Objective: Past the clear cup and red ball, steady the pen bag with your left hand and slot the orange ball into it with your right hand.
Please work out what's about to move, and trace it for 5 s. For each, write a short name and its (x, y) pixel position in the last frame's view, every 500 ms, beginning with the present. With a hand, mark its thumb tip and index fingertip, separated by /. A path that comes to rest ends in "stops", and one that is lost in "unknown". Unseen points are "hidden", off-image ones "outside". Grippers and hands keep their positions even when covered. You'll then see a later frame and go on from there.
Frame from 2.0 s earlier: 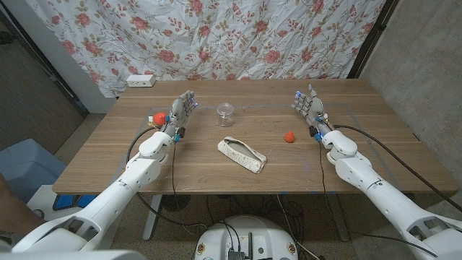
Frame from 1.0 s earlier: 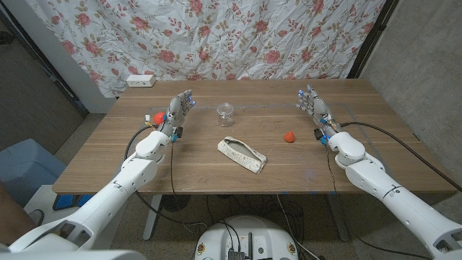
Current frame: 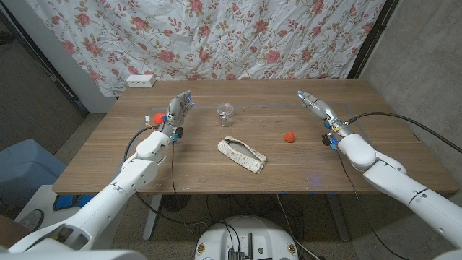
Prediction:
right robot hand: (302, 101)/(298, 92) (293, 105)/(298, 95) (291, 114)/(296, 98) (290, 121)/(295, 102) (292, 128)/(293, 108) (293, 133)/(293, 115) (293, 137)/(292, 119) (292, 140)/(291, 123) (291, 142)/(290, 126) (290, 143)/(288, 128) (289, 143)/(287, 130)

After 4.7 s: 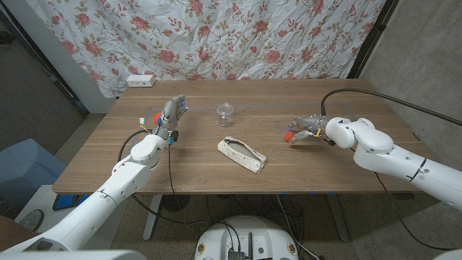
small orange ball: (289, 137) (289, 137) (289, 137) (289, 137) (289, 136) (288, 135) (288, 132) (288, 130) (289, 129) stops
left robot hand: (184, 95)/(184, 99) (184, 95)/(184, 99) (185, 95)/(184, 99) (186, 96)/(185, 99) (187, 96)/(186, 100) (189, 95)/(187, 99) (192, 93)/(190, 98) (197, 91)/(193, 96) (204, 93)/(205, 90) (211, 98)/(215, 91) (217, 106)/(225, 98)
right robot hand: (289, 143)/(287, 129) (289, 143)/(286, 131) (289, 143)/(286, 132) (289, 142)/(289, 131) (289, 141)/(289, 130) (288, 140)/(289, 128) (288, 138)/(289, 126) (288, 135)/(290, 124) (289, 134)/(291, 122) (290, 132)/(292, 121) (291, 130)/(294, 120)

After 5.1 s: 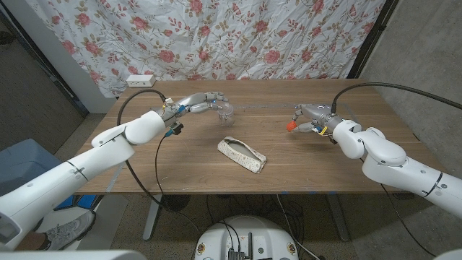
left robot hand: (219, 108)/(227, 100) (222, 112)/(231, 105) (225, 116)/(234, 110) (226, 121)/(235, 116) (227, 127)/(235, 122) (229, 133)/(235, 128) (232, 138)/(235, 132) (234, 142)/(235, 135) (235, 144)/(236, 138) (236, 146)/(237, 140) (236, 147)/(237, 142)

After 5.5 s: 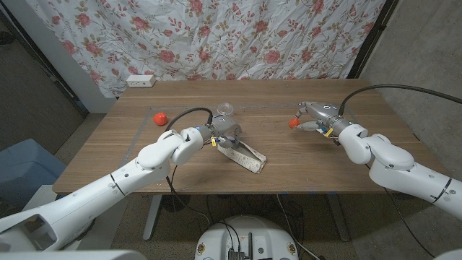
small orange ball: (294, 123) (295, 123) (295, 123) (295, 123) (294, 122) (292, 122) (291, 121) (287, 120) (281, 120) (273, 121) (266, 124)
left robot hand: (235, 147)/(236, 143) (234, 148)/(235, 144) (231, 148)/(233, 144) (228, 148)/(231, 143) (226, 148)/(230, 143) (225, 148)/(231, 142) (225, 149)/(231, 142) stops
right robot hand: (296, 127)/(297, 116) (297, 128)/(298, 116) (297, 128)/(299, 117) (297, 128)/(298, 117) (296, 127)/(297, 116) (295, 126)/(296, 115) (293, 125)/(295, 114) (289, 125)/(290, 114) (282, 125)/(284, 113) (274, 127)/(277, 114) (265, 130)/(268, 117)

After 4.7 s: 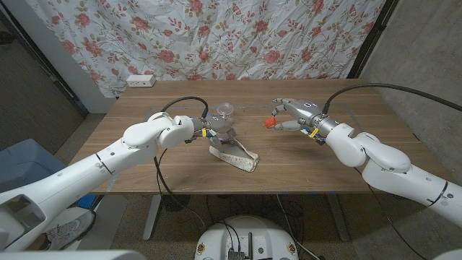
small orange ball: (270, 122) (263, 125) (257, 127) (253, 129) (248, 131) (243, 133) (239, 136) (238, 139) stops
right robot hand: (270, 128)/(274, 115) (262, 131)/(265, 118) (258, 133)/(260, 120) (254, 134)/(256, 122) (250, 136)/(251, 123) (245, 138)/(246, 125) (242, 141)/(242, 128) (240, 144)/(240, 131) stops

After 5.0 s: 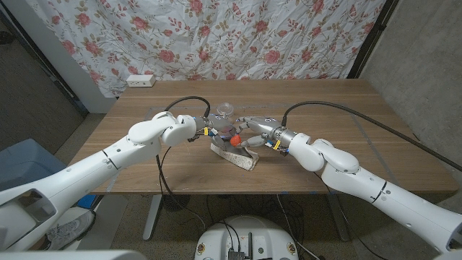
small orange ball: (235, 141) (236, 141) (238, 150) stops
left robot hand: (225, 151)/(235, 142) (225, 150)/(235, 141) (225, 150)/(235, 140) (226, 150)/(235, 139) (226, 149)/(235, 138) (226, 148)/(233, 137) (224, 145)/(231, 135) (222, 141)/(228, 132) (219, 136)/(225, 127) (217, 129)/(222, 121) (217, 122)/(222, 116)
right robot hand: (238, 146)/(238, 133) (239, 147)/(238, 133) (240, 147)/(237, 133) (242, 146)/(238, 132) (244, 146)/(241, 132) (247, 144)/(245, 130) (250, 141)/(248, 128) (252, 138)/(251, 125) (253, 135)/(252, 123) (254, 128)/(255, 117) (255, 121)/(258, 111)

